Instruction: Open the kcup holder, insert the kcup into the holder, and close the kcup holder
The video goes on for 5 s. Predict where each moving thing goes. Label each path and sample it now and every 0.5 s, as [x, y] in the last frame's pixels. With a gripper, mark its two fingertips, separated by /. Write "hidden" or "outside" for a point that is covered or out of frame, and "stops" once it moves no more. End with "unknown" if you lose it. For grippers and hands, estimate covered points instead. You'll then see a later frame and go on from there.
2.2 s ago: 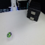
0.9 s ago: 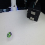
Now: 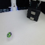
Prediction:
black k-cup drawer with silver handle: [34, 12] [34, 12] [34, 12] [34, 12] [34, 12] [34, 13] [33, 14] [33, 15] [33, 16] [33, 17] [33, 17]
robot gripper with teal fingertips: [30, 6]/[36, 8] [31, 9]/[37, 11] [31, 12]/[36, 14] [31, 13]/[36, 15] [31, 14]/[36, 16] [30, 15]/[35, 17] [30, 17]/[35, 19] [29, 19]/[34, 21] [28, 20]/[34, 23] [28, 22]/[34, 25] [27, 23]/[34, 27]

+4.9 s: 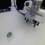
white k-cup with green lid: [9, 36] [9, 36] [9, 36] [9, 36] hidden [9, 36] [9, 36] [9, 36] [10, 35] [12, 29] [17, 20]
robot gripper with teal fingertips: [27, 23]/[34, 27] [24, 24]/[30, 30] [19, 25]/[24, 33] [13, 26]/[16, 36] [9, 29]/[9, 39] [8, 33]/[7, 43] [8, 34]/[8, 42] [9, 35]/[9, 39] [9, 34]/[9, 38] [11, 28]/[12, 32] [16, 19]/[17, 23]

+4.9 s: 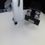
white k-cup with green lid: [16, 22] [22, 14] [27, 9] [33, 7] [36, 7] [37, 7] [36, 7] [34, 6] [33, 7] [33, 8] [33, 8]
robot gripper with teal fingertips: [15, 21]/[16, 24] [20, 12]/[23, 15] [25, 7]/[30, 9] [30, 5]/[35, 7] [33, 6]/[38, 8] [34, 6]/[39, 8] [34, 6]/[38, 7] [32, 5]/[36, 7] [31, 6]/[36, 7] [31, 6]/[36, 8] [31, 7]/[35, 9]

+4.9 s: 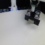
white k-cup with green lid: [33, 8] [33, 10] [33, 11] [33, 11] [34, 12] [34, 11] [33, 11] [33, 11] [33, 12] [33, 12] [33, 14]
robot gripper with teal fingertips: [31, 7]/[36, 8] [31, 9]/[35, 10] [31, 10]/[35, 11] [31, 10]/[36, 12] [32, 11]/[36, 12] [32, 10]/[36, 11] [31, 10]/[36, 11] [31, 10]/[35, 12] [31, 11]/[35, 12] [31, 11]/[35, 13] [31, 13]/[35, 14]

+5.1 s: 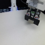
black k-cup drawer with silver handle: [32, 17] [33, 17] [33, 17] [33, 17] [33, 17] [33, 17] [33, 17] [33, 16] [33, 15] [33, 14] [34, 12]
robot gripper with teal fingertips: [31, 13]/[35, 14] [31, 13]/[36, 15] [31, 12]/[38, 13] [29, 12]/[37, 14] [27, 15]/[36, 17] [27, 19]/[35, 22] [27, 23]/[35, 24] [28, 24]/[35, 24] [30, 23]/[36, 23] [32, 21]/[37, 20] [33, 18]/[37, 16]

